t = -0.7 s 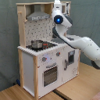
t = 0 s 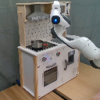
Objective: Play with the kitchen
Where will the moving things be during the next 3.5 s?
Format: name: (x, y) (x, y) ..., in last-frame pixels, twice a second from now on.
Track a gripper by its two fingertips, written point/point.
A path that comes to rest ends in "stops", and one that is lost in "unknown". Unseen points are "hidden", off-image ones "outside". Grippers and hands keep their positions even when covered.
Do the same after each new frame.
white toy microwave door: (61, 9) (61, 9) (63, 10) (65, 10) hidden hidden hidden hidden
gripper: (56, 6)/(54, 15) (56, 10)/(56, 10) (61, 10)/(61, 10) (65, 11)/(65, 11) (67, 11)/(67, 11) (68, 11)/(68, 11) (69, 11)/(69, 11) (71, 11)/(71, 11)

